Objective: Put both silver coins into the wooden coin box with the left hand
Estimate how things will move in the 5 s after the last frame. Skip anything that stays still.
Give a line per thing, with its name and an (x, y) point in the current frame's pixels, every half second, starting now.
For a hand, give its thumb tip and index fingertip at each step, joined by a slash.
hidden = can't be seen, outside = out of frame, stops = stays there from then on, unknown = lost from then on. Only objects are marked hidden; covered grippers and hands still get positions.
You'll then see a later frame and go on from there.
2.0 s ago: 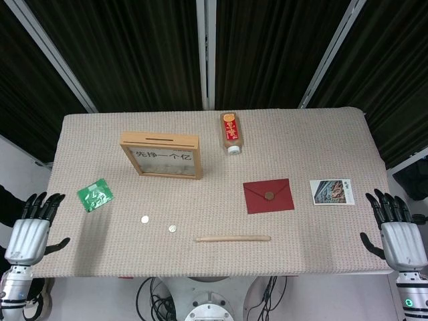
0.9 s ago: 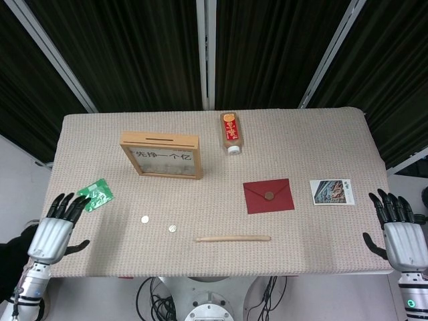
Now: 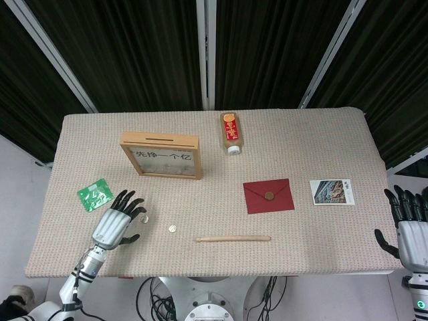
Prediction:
left robot hand: (139, 236)/(146, 211) (142, 231)/(148, 214) (142, 229)/(146, 217) (143, 227)/(146, 219) (143, 225)/(147, 218) (144, 222)/(148, 216) (145, 219)/(148, 212) (146, 218)/(147, 210) (145, 218)/(147, 211) (145, 216)/(146, 212) (144, 214)/(144, 211)

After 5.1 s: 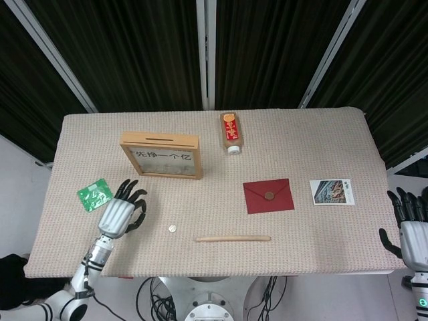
silver coin: (143, 213) (139, 185) (150, 147) (154, 134) (156, 138) (158, 137) hidden hidden hidden hidden hidden
left robot hand: (143, 214)/(144, 211) (139, 187)/(139, 183) (150, 149)/(150, 146) (153, 136)/(153, 132) (155, 140)/(154, 136) (159, 140)/(160, 131) (157, 171)/(159, 155) (153, 220)/(156, 207) (158, 237)/(160, 223) (167, 240)/(172, 225) (169, 237)/(174, 225)
right robot hand: (381, 229)/(389, 191) (381, 227)/(389, 190) (383, 227)/(392, 189) (386, 226)/(396, 189) (385, 227)/(393, 189) (387, 227)/(396, 189) (387, 227)/(396, 189) (386, 227)/(395, 190) (389, 229)/(399, 191) stops

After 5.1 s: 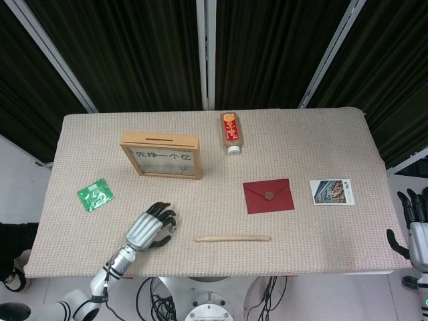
silver coin: (173, 229) (173, 229) (173, 229) (173, 228) (174, 227) (175, 223) (175, 220) (156, 198) (124, 162) (132, 134) (148, 135)
left robot hand: (170, 237)/(174, 225) (169, 235)/(174, 226) (170, 234)/(174, 227) (171, 232)/(176, 225) (174, 230)/(177, 224) (175, 225)/(176, 221) (175, 221)/(176, 218) (155, 199)/(156, 196) (122, 164)/(122, 160) (131, 136)/(132, 133) (146, 137)/(147, 133)

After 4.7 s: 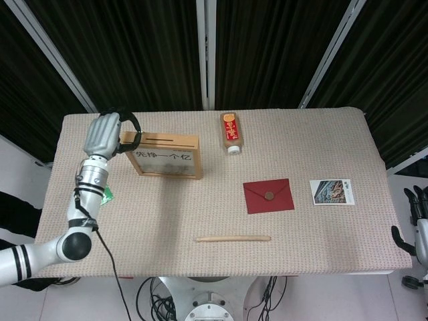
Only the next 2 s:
silver coin: (140, 132) (152, 136) (154, 136) hidden hidden
left robot hand: (139, 134)/(140, 131) (150, 138)/(151, 135) (153, 138)/(153, 135) (155, 139)/(154, 133) (156, 140)/(154, 131)

